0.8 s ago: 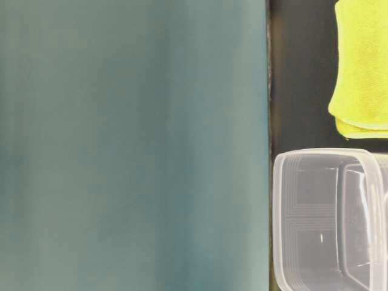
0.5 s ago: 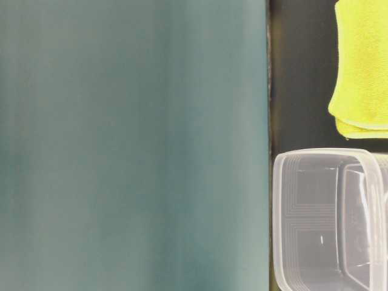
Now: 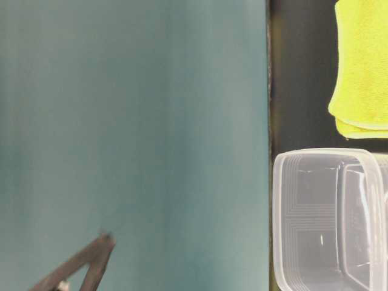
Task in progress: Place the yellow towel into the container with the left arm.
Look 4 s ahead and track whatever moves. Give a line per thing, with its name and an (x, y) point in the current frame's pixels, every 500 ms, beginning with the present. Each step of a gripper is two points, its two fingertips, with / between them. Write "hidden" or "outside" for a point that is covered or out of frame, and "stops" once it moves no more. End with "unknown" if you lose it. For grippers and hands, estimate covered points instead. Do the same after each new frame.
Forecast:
yellow towel: (364, 68) (364, 68) (364, 68) (363, 68) (302, 109) (241, 150) (236, 195) (293, 226) (309, 227)
robot gripper: (107, 234)/(114, 241) (179, 134)/(184, 143) (316, 47)/(319, 58) (386, 38)/(386, 53) (309, 90)/(308, 100) (231, 142)/(230, 148) (217, 199)/(214, 203) (275, 240)/(271, 245) (290, 242)/(285, 247)

